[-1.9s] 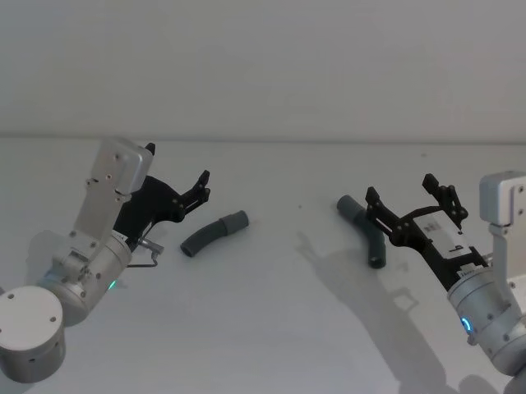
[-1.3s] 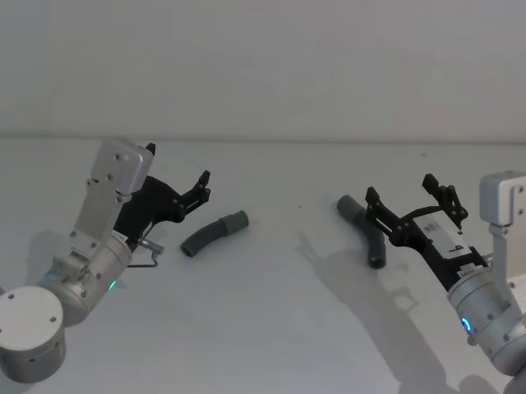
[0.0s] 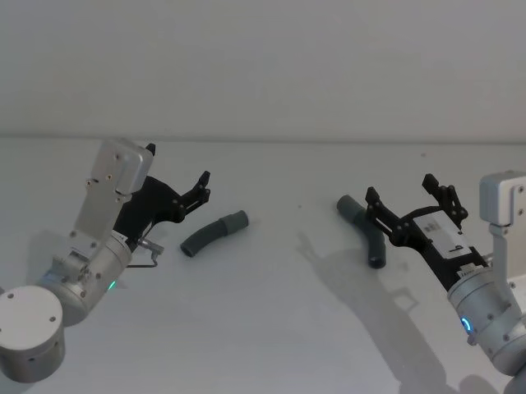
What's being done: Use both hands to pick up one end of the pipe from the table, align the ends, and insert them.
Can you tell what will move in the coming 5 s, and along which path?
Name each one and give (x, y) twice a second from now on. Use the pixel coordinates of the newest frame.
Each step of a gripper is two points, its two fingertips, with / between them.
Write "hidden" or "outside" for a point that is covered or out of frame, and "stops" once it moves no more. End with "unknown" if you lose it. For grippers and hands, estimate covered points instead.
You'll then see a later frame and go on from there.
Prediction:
robot's left gripper: (154, 145)/(206, 173) (166, 142)/(212, 176) (190, 148)/(227, 185) (199, 159)/(231, 194) (202, 171)/(232, 206) (207, 181)/(234, 218) (208, 187)/(234, 224) (212, 188)/(238, 224) (215, 191)/(241, 226) (216, 194)/(243, 228) (218, 197)/(245, 230)

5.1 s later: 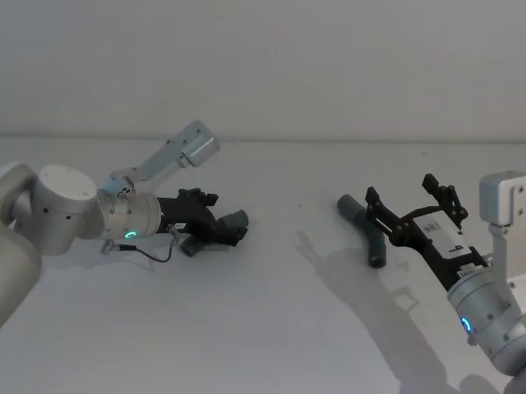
robot's left gripper: (218, 197)/(245, 231) (218, 201)/(246, 233) (223, 206)/(243, 230) (227, 212)/(237, 224) stops
robot's right gripper: (371, 192)/(426, 178) (371, 192)/(426, 178) (371, 192)/(426, 178) (371, 192)/(426, 178) (371, 192)/(426, 178) (365, 194)/(417, 178) (361, 202)/(410, 188) (362, 210)/(408, 200) (355, 226)/(400, 215) (346, 234)/(390, 222) (340, 235)/(382, 224)

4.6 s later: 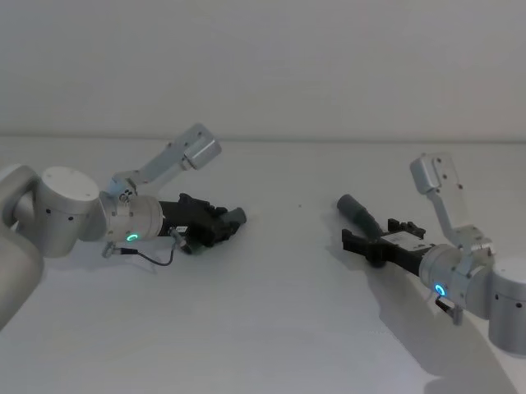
gray hose with socket end: (365, 228) (361, 229) (357, 230) (355, 234) stops
robot's right gripper: (345, 234)/(388, 222) (341, 235)/(380, 224) (349, 233)/(368, 227) stops

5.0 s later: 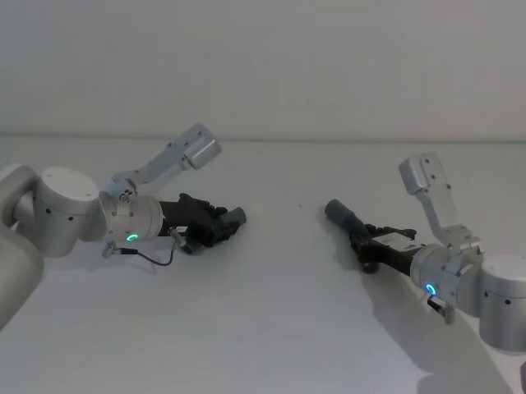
gray hose with white connector: (218, 228) (218, 228) (218, 228) (218, 228) (218, 228) (218, 228) (219, 228) (220, 222) (222, 210) (224, 205) (226, 205)
gray hose with socket end: (355, 234) (355, 234) (355, 234) (355, 234) (355, 234) (355, 234) (358, 231) (364, 218) (372, 195) (377, 195) (373, 211)
robot's left gripper: (227, 213)/(237, 224) (227, 212)/(237, 224) (227, 212)/(237, 224) (227, 212)/(237, 224) (227, 212)/(237, 224) (227, 212)/(237, 224) (227, 213)/(237, 224) (231, 208)/(240, 220) (234, 195)/(242, 209) (239, 193)/(244, 209) (243, 194)/(244, 212)
robot's right gripper: (353, 232)/(365, 229) (353, 232)/(365, 229) (353, 232)/(365, 229) (353, 232)/(365, 229) (353, 232)/(365, 229) (353, 232)/(365, 229) (353, 232)/(365, 229) (360, 218)/(372, 215) (369, 191)/(381, 187) (375, 197)/(387, 190) (369, 214)/(379, 204)

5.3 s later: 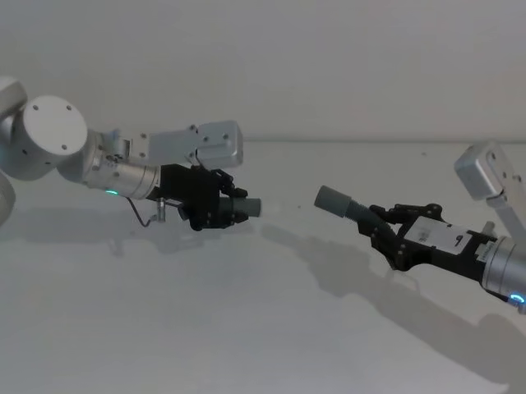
gray hose with socket end: (366, 221) (358, 235) (353, 237) (347, 240) (342, 237) (340, 232) (338, 230) (336, 229) (335, 229) (333, 227) (332, 225)
robot's left gripper: (247, 196)/(247, 215) (254, 196)/(253, 216) (255, 195)/(254, 215) (257, 195)/(256, 215) (254, 192)/(253, 213) (252, 190)/(251, 210) (252, 188)/(251, 209) (254, 188)/(253, 208) (255, 190)/(253, 210) (252, 193)/(250, 213) (243, 191)/(242, 211)
robot's right gripper: (361, 224)/(370, 213) (353, 239)/(362, 226) (348, 241)/(357, 229) (343, 244)/(351, 231) (338, 242)/(346, 229) (336, 237)/(344, 225) (334, 234)/(342, 222) (330, 233)/(338, 222) (329, 231)/(338, 220) (328, 227)/(336, 216) (325, 227)/(334, 217)

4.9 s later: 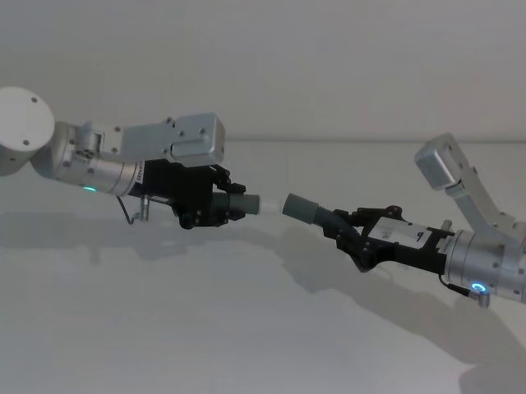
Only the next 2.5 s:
gray hose with white connector: (226, 202) (226, 201) (227, 201) (232, 202) (237, 203) (240, 204)
robot's left gripper: (244, 192)/(243, 212) (242, 190)/(241, 210) (247, 190)/(245, 211) (253, 192)/(252, 213) (258, 193)/(257, 214) (260, 194)/(258, 215)

